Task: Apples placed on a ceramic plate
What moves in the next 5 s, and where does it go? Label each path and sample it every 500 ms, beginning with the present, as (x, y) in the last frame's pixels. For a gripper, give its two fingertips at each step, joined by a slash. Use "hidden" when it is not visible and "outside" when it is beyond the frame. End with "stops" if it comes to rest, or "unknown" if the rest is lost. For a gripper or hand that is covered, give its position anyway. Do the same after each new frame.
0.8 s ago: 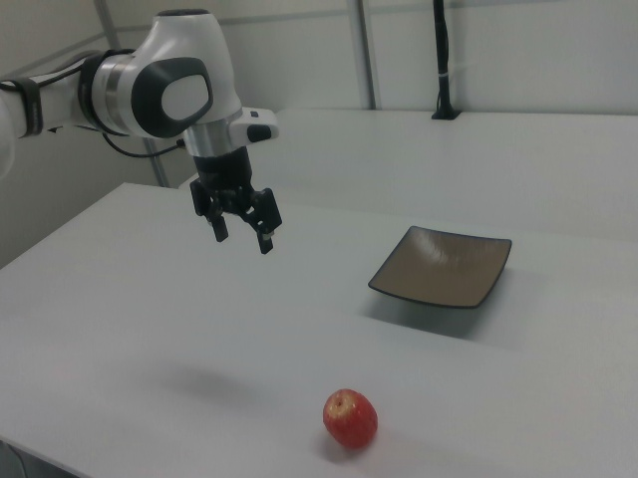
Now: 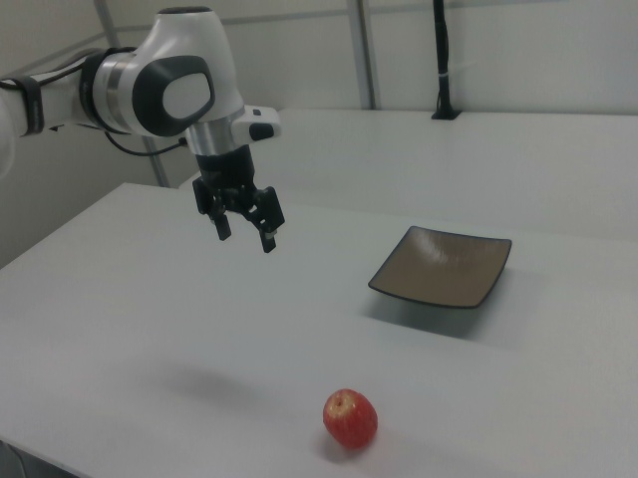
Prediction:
red apple: (350, 419) (350, 419) (350, 419) (350, 419) (350, 419) (358, 397) (378, 344) (398, 291) (409, 275) (418, 267) (427, 258)
gripper: (270, 250)/(229, 239) (305, 255)/(265, 243) (341, 306)/(300, 295) (364, 356)/(320, 344) (370, 393)/(326, 379) (365, 415)/(320, 401) (363, 412)/(331, 402) (402, 300)/(374, 291) (432, 256)/(408, 243) (446, 269)/(422, 255) (447, 264)/(415, 246)

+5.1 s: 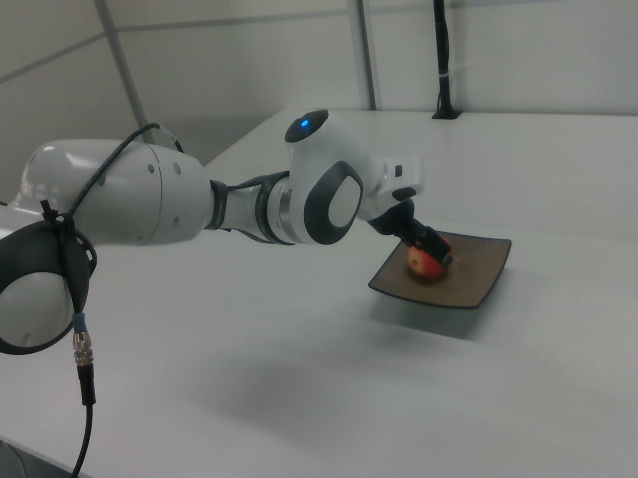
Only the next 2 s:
red apple: (429, 257) (440, 262) (451, 266) stops
gripper: (447, 263)/(415, 245) (417, 273)/(386, 258) (344, 267)/(311, 258) (283, 262)/(246, 254) (259, 262)/(218, 252)

